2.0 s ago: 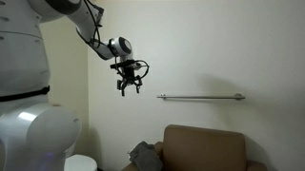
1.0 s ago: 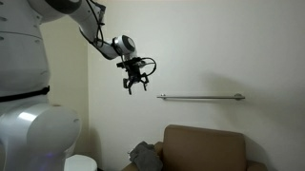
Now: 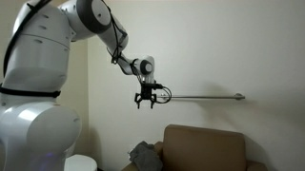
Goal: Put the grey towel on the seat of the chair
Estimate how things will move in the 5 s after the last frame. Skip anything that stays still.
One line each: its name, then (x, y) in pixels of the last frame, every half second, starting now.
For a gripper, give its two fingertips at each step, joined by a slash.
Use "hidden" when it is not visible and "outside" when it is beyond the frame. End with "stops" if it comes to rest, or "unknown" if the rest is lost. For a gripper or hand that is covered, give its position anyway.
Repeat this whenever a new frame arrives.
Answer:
grey towel: (146, 158) (146, 158) (146, 158) (146, 158) (146, 158) (146, 158) (146, 159) (146, 159) (144, 158) (151, 159) (161, 160)
gripper: (152, 109)/(139, 109) (147, 116)/(136, 115) (147, 120)/(136, 118) (151, 128)/(140, 127) (147, 139)/(136, 138) (148, 146)/(137, 145) (146, 152)/(137, 150) (140, 153)/(136, 152) (135, 152)/(133, 151) (139, 148)/(137, 147) (148, 147)/(146, 146)

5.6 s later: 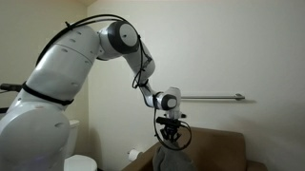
grey towel: (173, 161) (172, 161) (171, 162) (170, 165) (172, 167) (174, 169) hidden hidden hidden hidden hidden
gripper: (171, 147)/(168, 147) (170, 148)/(167, 147) (171, 148)/(168, 147) (173, 155)/(171, 154) (178, 163)/(177, 162) (183, 169)/(181, 169) outside outside/(176, 168) outside/(170, 166) outside/(164, 164) outside/(161, 164)

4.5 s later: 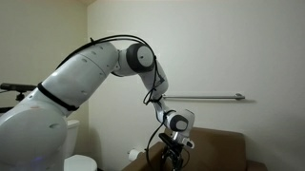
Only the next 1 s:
gripper: outside/(164, 164) outside/(161, 164) (167, 169)/(160, 161)

